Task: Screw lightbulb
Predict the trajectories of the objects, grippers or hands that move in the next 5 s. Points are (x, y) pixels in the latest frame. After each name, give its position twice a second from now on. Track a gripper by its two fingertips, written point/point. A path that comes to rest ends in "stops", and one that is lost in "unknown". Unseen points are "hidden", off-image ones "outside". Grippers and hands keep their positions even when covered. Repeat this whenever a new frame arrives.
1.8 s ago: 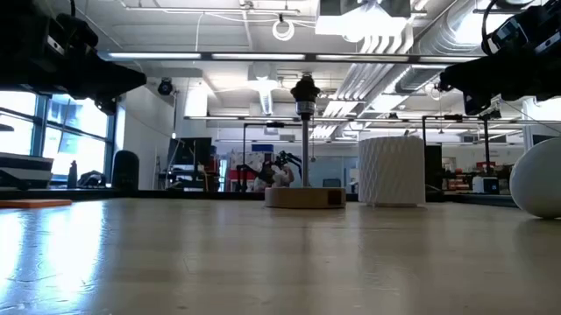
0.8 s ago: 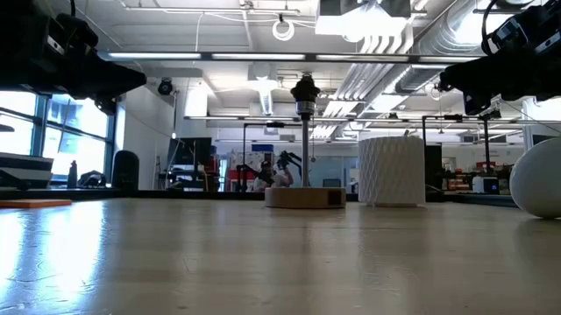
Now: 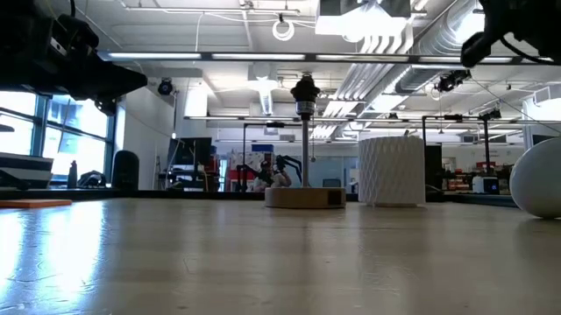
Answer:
white light bulb: (556, 179) (556, 179) (556, 179) (556, 179) (556, 179) (556, 179) (556, 179) (556, 179) (554, 180) (549, 181) (518, 156)
robot's right gripper: outside outside outside outside outside outside outside outside outside (559, 216)/outside (527, 205)/(547, 210)

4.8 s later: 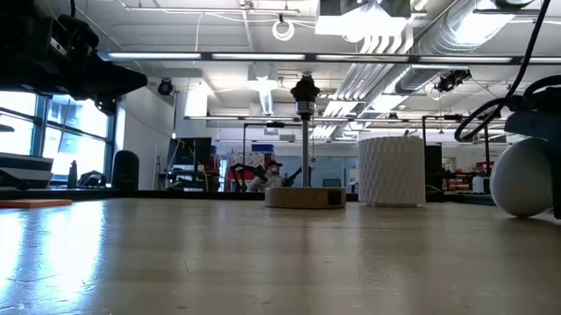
white light bulb: (543, 181) (478, 115) (414, 65) (388, 101) (401, 161) (399, 182) (385, 183) (371, 183) (359, 168) (349, 143) (352, 134)
robot's right gripper: (556, 215)/outside (463, 133)/(477, 143) (370, 46)/(378, 60) (344, 74)/(346, 91) (405, 215)/(410, 219) (406, 221)/(411, 224) (400, 194)/(404, 204) (378, 193)/(379, 192) (348, 207)/(354, 206) (283, 93)/(288, 101) (358, 171)/(359, 178)

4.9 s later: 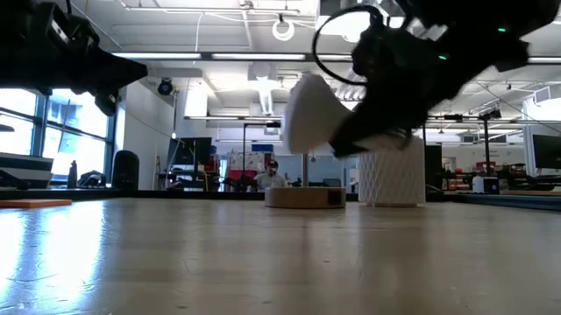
white light bulb: (341, 123) (396, 182) (380, 183) (353, 172) (332, 138) (337, 7) hidden hidden hidden hidden hidden
robot's left gripper: (146, 72)/(146, 71) (148, 75)/(148, 74) (150, 79)/(149, 78) (149, 82)/(149, 80) (148, 87)/(148, 86) (144, 56)/(144, 56) (168, 46)/(168, 46) (201, 59)/(201, 59) (210, 49)/(210, 49) (238, 27)/(236, 21) outside
robot's right gripper: (336, 147)/(338, 155) (407, 214)/(404, 219) (392, 181)/(380, 190) (380, 203)/(374, 206) (317, 162)/(317, 167) (309, 10)/(309, 31) outside outside outside outside outside

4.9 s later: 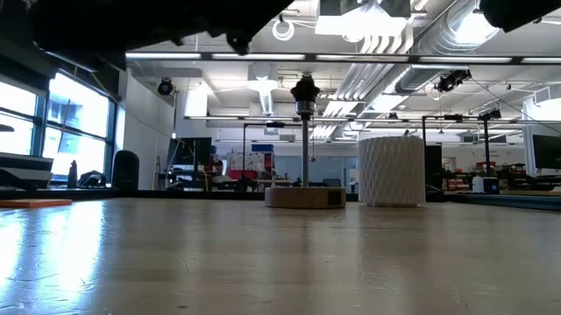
white light bulb: hidden hidden hidden hidden hidden hidden hidden hidden (380, 26) (394, 12) (406, 0)
robot's left gripper: outside outside outside outside outside outside (321, 1)/outside (295, 86)/(298, 71) (263, 117)/(268, 109) (265, 132)/(271, 126) (298, 151)/(307, 143)
robot's right gripper: outside outside outside outside outside outside outside outside (350, 51)/(352, 63) (360, 25)/(361, 36) outside

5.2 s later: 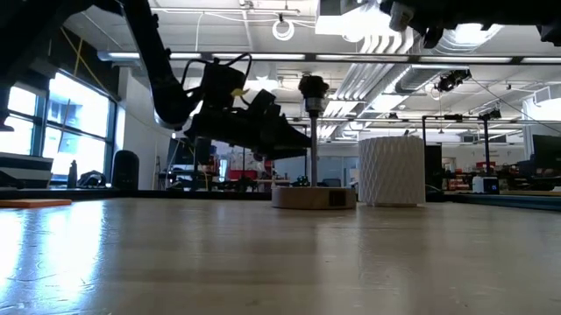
white light bulb: (409, 0) (404, 10) (404, 11) (404, 3) hidden hidden (336, 0) stops
lamp stand with round wooden base: (314, 149) (316, 149) (318, 147) (328, 141) (332, 135) stops
robot's left gripper: (306, 150)/(314, 143) (308, 152)/(311, 148) (321, 130)/(325, 125) (337, 111)/(337, 109) (343, 102)/(342, 99) (341, 108)/(340, 105) (341, 110)/(339, 108) stops
robot's right gripper: outside/(381, 7) (378, 26)/(377, 35) (377, 25)/(377, 35) (380, 5)/(377, 19) outside outside outside outside outside outside outside/(313, 6)

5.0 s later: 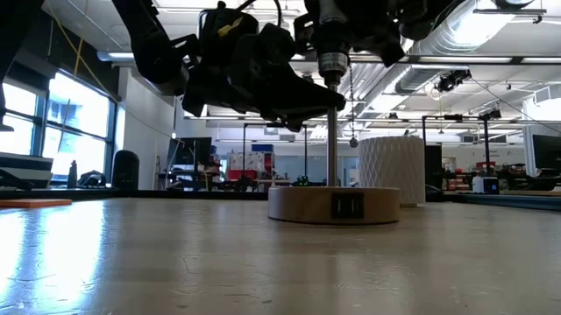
white light bulb: (331, 0) (326, 0) (311, 0) (316, 4) stops
lamp stand with round wooden base: (333, 133) (332, 134) (319, 136) (320, 139) (319, 140) (317, 140) stops
robot's left gripper: (340, 113)/(338, 111) (338, 111)/(337, 110) (326, 110)/(326, 108) (328, 110)/(328, 110) (325, 109)/(326, 108) (323, 109)/(325, 108) (322, 111)/(324, 111) (321, 113)/(323, 112) stops
robot's right gripper: outside/(313, 6) (319, 16)/(302, 27) (298, 35)/(287, 45) (294, 52)/(292, 61) (296, 59)/(301, 67) (298, 63)/(305, 73) (298, 59)/(307, 70) (309, 47)/(314, 60) (313, 29)/(314, 46) (310, 16)/(308, 34) (309, 24)/(309, 34)

